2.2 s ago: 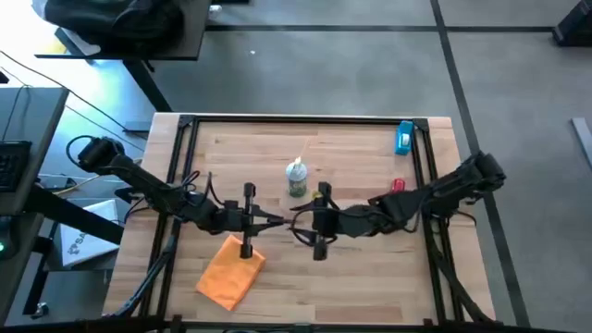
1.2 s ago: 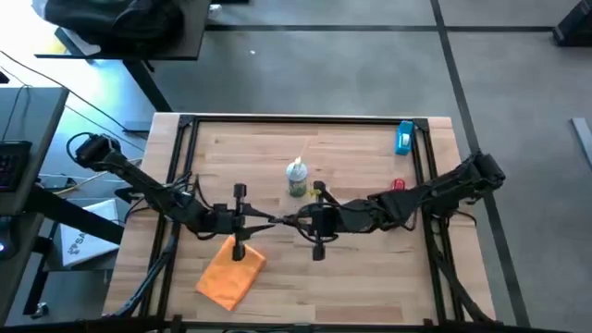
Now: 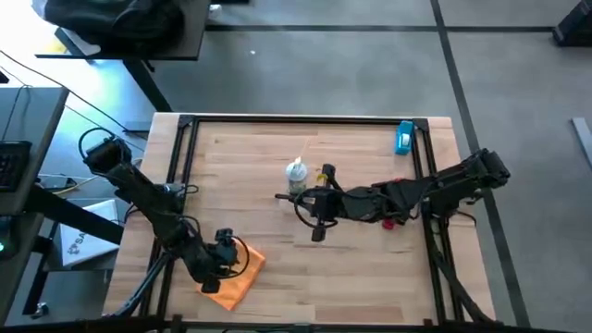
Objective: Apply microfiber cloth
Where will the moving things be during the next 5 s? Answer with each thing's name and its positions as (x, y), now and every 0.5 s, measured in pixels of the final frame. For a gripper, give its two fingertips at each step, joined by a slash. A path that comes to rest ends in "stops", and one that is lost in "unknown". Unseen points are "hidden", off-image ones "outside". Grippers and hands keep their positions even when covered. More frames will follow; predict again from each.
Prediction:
orange microfiber cloth: (230, 272) (230, 272) (230, 273) (235, 267) (241, 256) (244, 261) (280, 228) (280, 207) (279, 198) (283, 203) (294, 211)
black smartphone: (292, 198) (293, 200) (295, 203) (295, 204) (294, 204) (290, 204) (278, 209) (277, 187) (278, 178) (283, 178) (287, 185)
left gripper: (216, 280)/(209, 276) (214, 280)/(209, 276) (212, 279)/(208, 276) (216, 268)/(214, 267) (224, 249)/(224, 251) (234, 242)/(233, 245) (264, 212)/(264, 216) (265, 189)/(266, 192) (268, 180)/(270, 183) (275, 187)/(277, 190) (287, 197)/(288, 200)
right gripper: (289, 196)/(289, 200) (289, 198)/(289, 202) (290, 201)/(290, 204) (290, 202)/(290, 206) (290, 202)/(290, 206) (287, 203)/(287, 206) (277, 205)/(276, 210) (277, 182)/(276, 186) (278, 173)/(276, 177) (283, 171)/(281, 175) (286, 178)/(285, 182)

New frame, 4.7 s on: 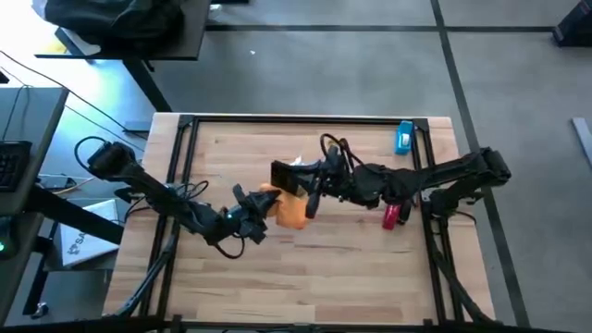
orange microfiber cloth: (287, 206) (298, 214) (304, 221) (305, 234) (308, 230) (311, 226) (313, 223) (315, 228) (316, 225) (314, 214) (307, 208)
black smartphone: (286, 179) (288, 188) (290, 195) (290, 199) (291, 197) (293, 194) (292, 194) (291, 198) (296, 191) (297, 185) (296, 185)
left gripper: (279, 191)/(280, 194) (291, 200)/(292, 202) (299, 207)/(300, 210) (306, 222)/(306, 226) (307, 219)/(307, 222) (309, 215)/(309, 218) (312, 217)/(313, 220) (311, 227)/(312, 229) (307, 215)/(308, 217) (307, 201)/(308, 203) (300, 193)/(301, 196)
right gripper: (286, 169)/(284, 174) (286, 182)/(285, 186) (289, 189)/(288, 193) (291, 189)/(290, 194) (291, 187)/(290, 192) (291, 186)/(290, 190) (291, 182)/(290, 187) (292, 183)/(291, 188) (296, 179)/(295, 184) stops

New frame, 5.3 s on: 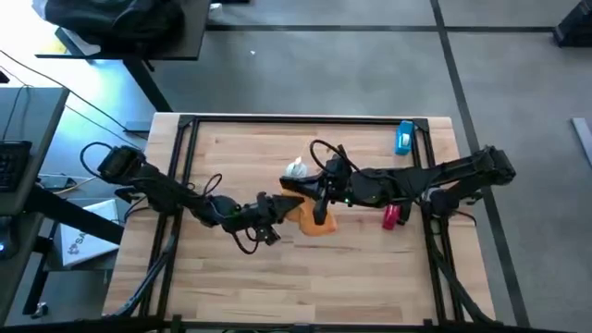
orange microfiber cloth: (310, 214) (312, 222) (310, 222) (309, 221) (301, 210) (292, 200) (296, 202) (298, 206) (300, 215) (300, 226) (298, 230)
black smartphone: (295, 187) (295, 192) (297, 194) (300, 195) (302, 203) (305, 216) (303, 210) (300, 201) (297, 193) (300, 199) (300, 202)
left gripper: (304, 199)/(304, 202) (304, 212)/(305, 215) (303, 210)/(304, 213) (302, 208)/(302, 211) (293, 194)/(294, 196) (283, 186)/(283, 189) (284, 196)/(284, 199) (290, 202)/(290, 205) (291, 211)/(292, 214) (290, 220)/(291, 223) (290, 221)/(290, 224)
right gripper: (294, 180)/(293, 185) (298, 178)/(297, 182) (299, 182)/(298, 187) (300, 187)/(299, 191) (301, 195)/(301, 200) (303, 205)/(303, 210) (301, 200)/(301, 205) (298, 194)/(298, 198) (297, 185)/(296, 190) (301, 187)/(301, 192) (299, 193)/(299, 197)

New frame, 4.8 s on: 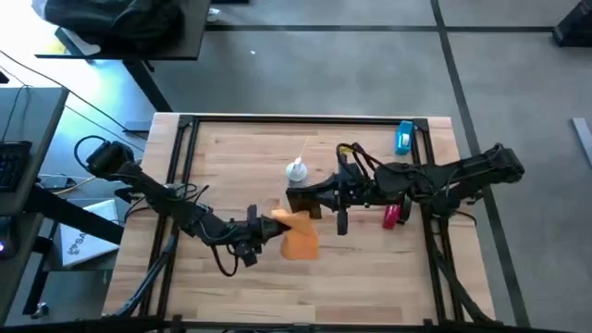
orange microfiber cloth: (298, 234) (299, 223) (287, 216) (299, 224) (287, 225) (260, 207) (253, 197) (256, 199) (261, 205) (269, 217) (276, 227)
black smartphone: (303, 203) (295, 199) (296, 216) (298, 211) (297, 204) (301, 212) (303, 215) (291, 224) (277, 239) (268, 245) (262, 248)
left gripper: (291, 227)/(291, 229) (288, 213)/(288, 216) (279, 202)/(279, 206) (289, 215)/(289, 218) (282, 212)/(282, 215) (251, 193)/(251, 197) (240, 186)/(240, 191) (243, 189)/(243, 193) (248, 193)/(248, 198) (257, 204)/(256, 208) (264, 215)/(263, 218)
right gripper: (303, 192)/(303, 197) (293, 193)/(293, 198) (296, 204)/(296, 209) (296, 201)/(296, 205) (294, 197)/(294, 201) (297, 212)/(298, 217) (297, 218)/(300, 222) (287, 228)/(290, 231) (274, 242)/(278, 245) (266, 250)/(270, 252) (260, 254)/(264, 256)

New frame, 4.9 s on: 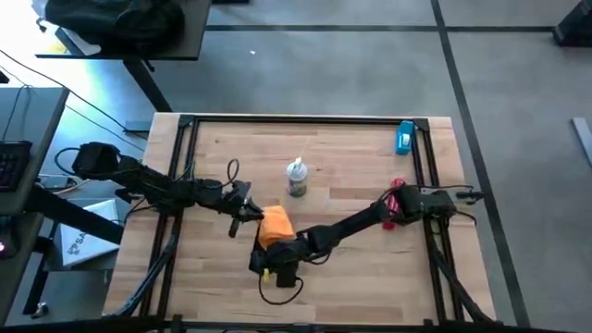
orange microfiber cloth: (276, 228) (278, 226) (277, 224) (273, 234) (253, 251) (255, 244) (258, 238) (272, 232) (282, 215) (253, 214) (273, 228)
left gripper: (265, 214)/(264, 217) (262, 219)/(261, 223) (259, 217)/(258, 222) (263, 239)/(261, 243) (247, 260)/(244, 263) (258, 250)/(256, 254) (259, 240)/(257, 243) (273, 237)/(271, 241) (277, 216)/(275, 219) (245, 217)/(245, 221) (262, 224)/(261, 229)

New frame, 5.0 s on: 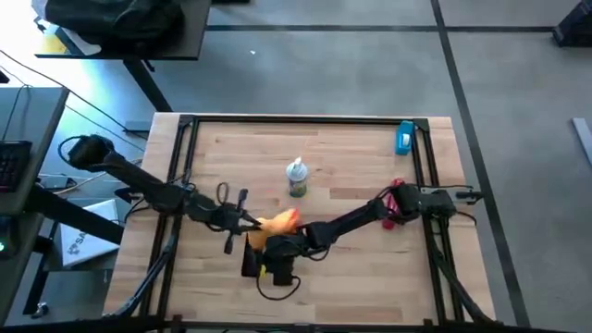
orange microfiber cloth: (273, 228) (267, 228) (266, 230) (263, 229) (260, 228) (257, 227) (253, 242) (244, 236) (240, 215) (254, 213) (265, 211)
black smartphone: (253, 254) (253, 253) (253, 254) (253, 254) (253, 254) (253, 254) (252, 250) (248, 243) (247, 238) (256, 240) (262, 240)
left gripper: (262, 224)/(261, 228) (257, 229)/(256, 234) (254, 225)/(253, 229) (251, 224)/(250, 228) (248, 224)/(248, 228) (245, 224)/(245, 228) (245, 244)/(245, 249) (237, 243)/(237, 248) (231, 223)/(231, 227) (246, 216)/(246, 219) (258, 212)/(258, 216)
right gripper: (253, 257)/(256, 259) (253, 256)/(256, 258) (253, 257)/(256, 259) (253, 257)/(256, 259) (253, 257)/(256, 258) (253, 256)/(256, 258) (252, 254)/(256, 256) (248, 245)/(251, 248) (246, 236)/(248, 241) (254, 239)/(256, 243) (260, 239)/(260, 243)

